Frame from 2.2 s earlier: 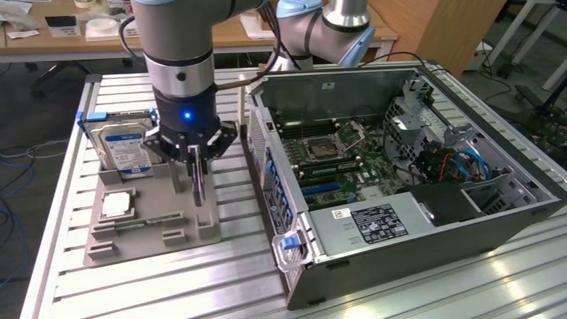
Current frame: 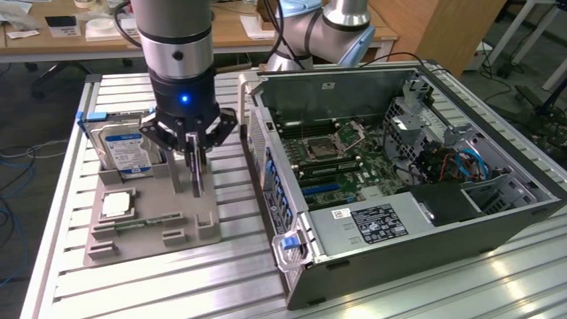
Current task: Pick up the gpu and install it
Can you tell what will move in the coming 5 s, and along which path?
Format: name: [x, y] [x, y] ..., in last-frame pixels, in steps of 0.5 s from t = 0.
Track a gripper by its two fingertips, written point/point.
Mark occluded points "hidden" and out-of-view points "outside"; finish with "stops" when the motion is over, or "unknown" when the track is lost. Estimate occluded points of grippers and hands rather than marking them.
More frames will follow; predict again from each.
graphics card: [195, 161] [195, 159] [195, 158] [194, 156] [194, 155] [194, 153] [194, 152] [193, 149] [193, 145] [192, 139] [192, 134]
robot gripper: [189, 166]/[204, 164] [188, 164]/[204, 162] [188, 162]/[204, 161] [187, 161]/[203, 159] [187, 159]/[203, 157] [187, 158]/[203, 156] [187, 156]/[203, 155] [186, 154]/[202, 152] [186, 149]/[202, 148] [185, 145]/[201, 143] [183, 140]/[201, 138]

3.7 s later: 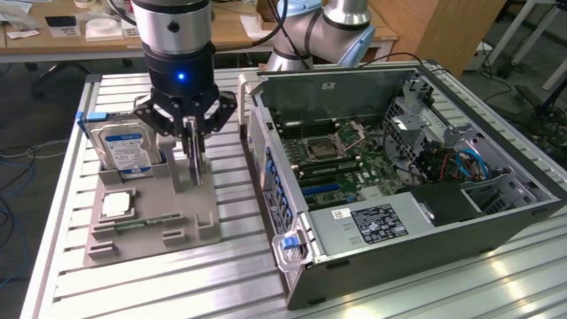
graphics card: [193, 148] [193, 143] [192, 137] [191, 132] [190, 127] [190, 120] [188, 114] [187, 108] [186, 101] [185, 96] [185, 94]
robot gripper: [186, 152]/[202, 151] [185, 148]/[202, 146] [184, 143]/[201, 141] [183, 138]/[200, 136] [182, 133]/[199, 131] [181, 127]/[199, 125] [180, 121]/[198, 119] [178, 115]/[198, 114] [177, 109]/[197, 107] [176, 104]/[196, 103] [176, 103]/[197, 101]

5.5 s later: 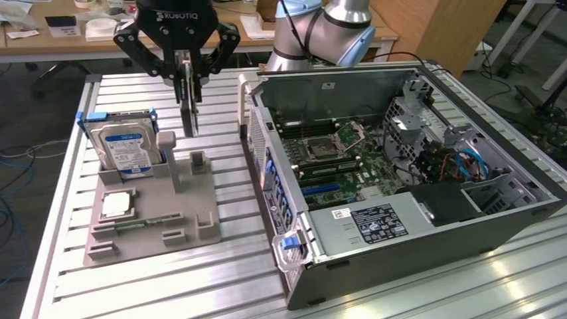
graphics card: [188, 93] [193, 92] [198, 92] [201, 92] [206, 91] [210, 91] [214, 91] [220, 90] [223, 90] [227, 90] [230, 90]
robot gripper: [179, 103]/[198, 101] [184, 102]/[204, 100] [189, 102]/[209, 100] [193, 101]/[212, 100] [197, 101]/[215, 99] [201, 100]/[220, 99] [205, 100]/[224, 99] [210, 100]/[228, 98] [214, 99]/[232, 98] [217, 99]/[235, 97] [220, 98]/[238, 97]

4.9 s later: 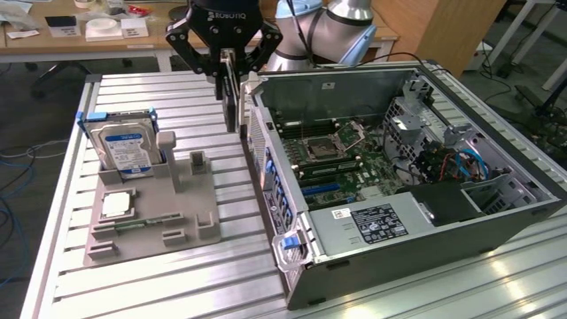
graphics card: [229, 90] [233, 90] [237, 89] [240, 89] [244, 88] [248, 88] [252, 88] [258, 88] [266, 87] [274, 87] [283, 86]
robot gripper: [220, 98]/[237, 97] [224, 98]/[241, 97] [227, 98]/[245, 97] [230, 97]/[248, 97] [235, 97]/[252, 96] [239, 97]/[256, 96] [243, 97]/[260, 95] [249, 96]/[266, 95] [257, 96]/[274, 94] [266, 95]/[282, 93] [274, 94]/[291, 92]

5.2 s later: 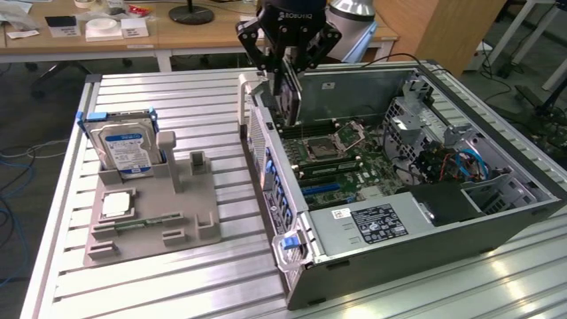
graphics card: [286, 86] [293, 85] [299, 85] [306, 84] [315, 84] [325, 83] [334, 83] [344, 82] [353, 82] [362, 82] [369, 81]
robot gripper: [277, 94]/[294, 92] [284, 93]/[301, 92] [290, 93]/[307, 91] [297, 92]/[314, 90] [306, 92]/[323, 90] [316, 91]/[333, 90] [325, 91]/[342, 89] [334, 90]/[351, 88] [343, 90]/[360, 88] [352, 89]/[369, 87] [358, 88]/[375, 87]

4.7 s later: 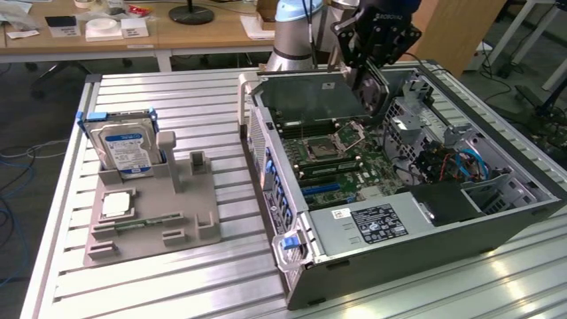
graphics card: [366, 82] [371, 81] [376, 81] [381, 81] stops
robot gripper: [355, 89]/[372, 87] [360, 88]/[377, 87] [366, 88]/[382, 86] [371, 88]/[387, 86] stops

